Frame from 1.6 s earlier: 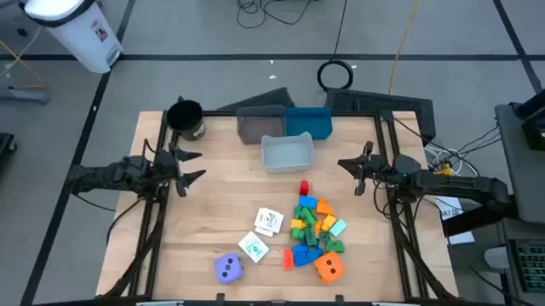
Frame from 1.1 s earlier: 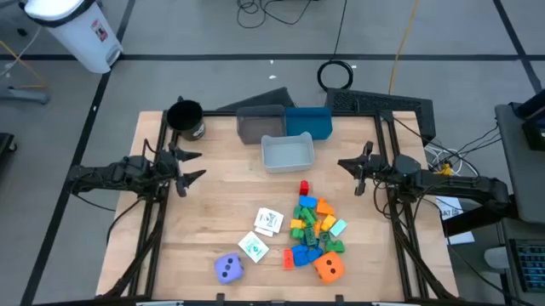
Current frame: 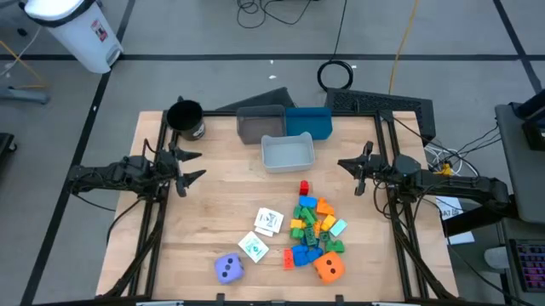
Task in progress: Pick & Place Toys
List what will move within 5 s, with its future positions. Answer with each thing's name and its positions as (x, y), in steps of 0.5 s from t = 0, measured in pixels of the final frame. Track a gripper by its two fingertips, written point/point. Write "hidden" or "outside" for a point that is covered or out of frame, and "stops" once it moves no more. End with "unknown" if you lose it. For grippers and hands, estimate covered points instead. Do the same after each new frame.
robot's right gripper: (338, 164)/(338, 163) (338, 164)/(338, 163) (338, 164)/(338, 163) (338, 164)/(338, 163) (338, 164)/(338, 163) (338, 164)/(338, 163) (338, 164)/(338, 163) (338, 164)/(338, 163) (340, 155)/(340, 155) (338, 159)/(338, 155) (309, 191)/(310, 176)

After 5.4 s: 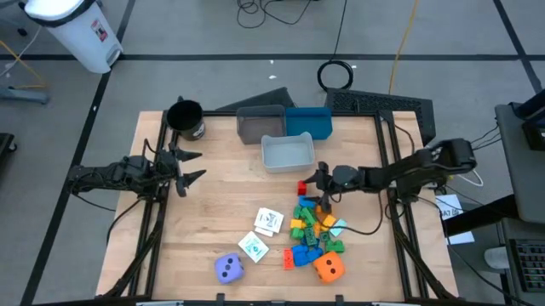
red toy block: (301, 188) (293, 190) (294, 191) (294, 192) (293, 192) (293, 188) (292, 187) (289, 188) (289, 193) (289, 195) (292, 196)
blue toy block: (307, 202) (307, 201) (307, 201) (306, 201) hidden hidden hidden (316, 194) (316, 194) hidden (319, 188)
dark green toy block: (298, 212) (298, 212) (298, 212) (298, 212) (293, 211) (286, 208) stops
robot's right gripper: (302, 198)/(302, 184) (300, 192)/(301, 179) (299, 193)/(300, 182) (294, 198)/(293, 186) (291, 199)/(291, 187) (297, 194)/(297, 186) (297, 196)/(295, 182) (296, 194)/(295, 183) (296, 196)/(296, 195) (298, 201)/(298, 198) (294, 202)/(292, 189)

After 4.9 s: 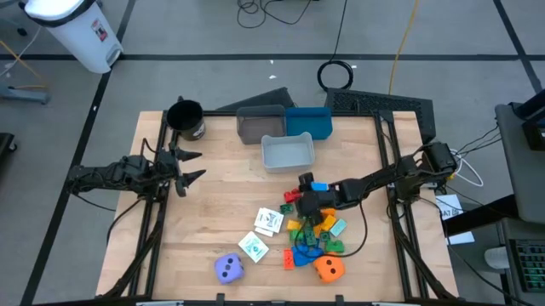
red toy block: (292, 196) (293, 198) (292, 198) (289, 196) (289, 195) (291, 194) (296, 195) (304, 197) (297, 183) (285, 166) (274, 149)
robot's right gripper: (296, 204)/(293, 192) (296, 201)/(294, 189) (295, 198)/(294, 194) (293, 186)/(293, 185) (295, 203)/(291, 193) (293, 197)/(292, 196) (291, 195)/(291, 195) (303, 204)/(303, 203) (279, 169)/(278, 169) (273, 152)/(273, 152) (276, 154)/(277, 150)

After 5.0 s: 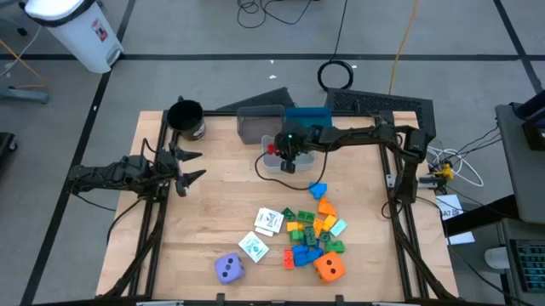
blue toy block: (318, 190) (318, 190) (318, 190) (318, 190) (318, 189) (318, 189) (309, 184) (303, 172) (298, 159) (294, 154) (290, 157)
robot's right gripper: (276, 154)/(277, 150) (286, 174)/(288, 161) (309, 193)/(311, 180) (310, 196)/(314, 181) (312, 193)/(315, 183) (314, 192)/(316, 185) (301, 187)/(302, 180) (284, 165)/(286, 157) (289, 153)/(293, 146) (289, 154)/(293, 146) (287, 162)/(290, 151)

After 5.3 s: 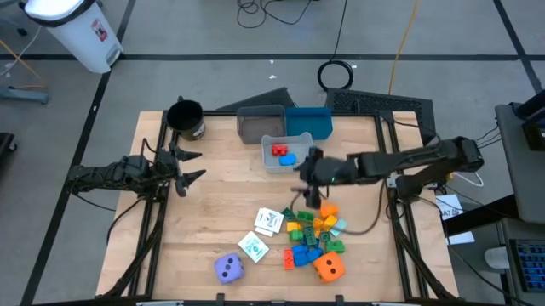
orange toy block: (328, 209) (327, 209) (326, 210) (318, 203) (318, 203) (318, 203) (316, 205) (312, 209) (301, 208) (292, 174) (296, 157)
yellow rounded toy block: (329, 223) (328, 223) (325, 224) (342, 212) stops
green toy block: (306, 217) (305, 216) (302, 214) (301, 214) (301, 214) (301, 214) (300, 216) (297, 219) stops
robot's left gripper: (203, 154)/(206, 170) (203, 154)/(207, 170) (203, 154)/(206, 170) (203, 154)/(206, 170) (202, 153)/(206, 169) (212, 167)/(213, 183) stops
robot's right gripper: (292, 190)/(294, 172) (323, 213)/(324, 198) (324, 215)/(325, 201) (321, 209)/(322, 197) (321, 208)/(322, 198) (321, 207)/(322, 199) (321, 206)/(322, 199) (314, 205)/(314, 201) (303, 199)/(303, 198) (291, 159)/(291, 159) (298, 149)/(300, 145)

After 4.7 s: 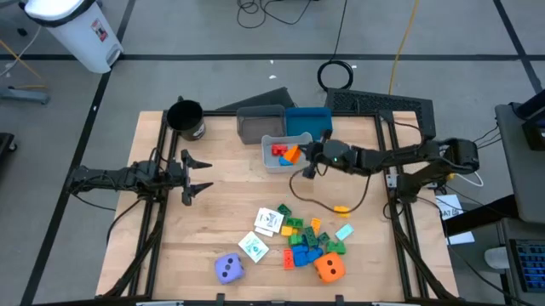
yellow rounded toy block: (342, 212) (342, 212) hidden (342, 212) (342, 212) (333, 209) (313, 196) (289, 174) (288, 156) stops
robot's right gripper: (298, 146)/(298, 146) (298, 154)/(301, 145) (317, 197)/(320, 178) (339, 219)/(340, 201) (341, 218)/(343, 204) (338, 213)/(338, 207) (309, 203)/(309, 196) (287, 178)/(287, 171) (287, 157)/(289, 151) (285, 155)/(289, 146) (293, 171)/(294, 159)

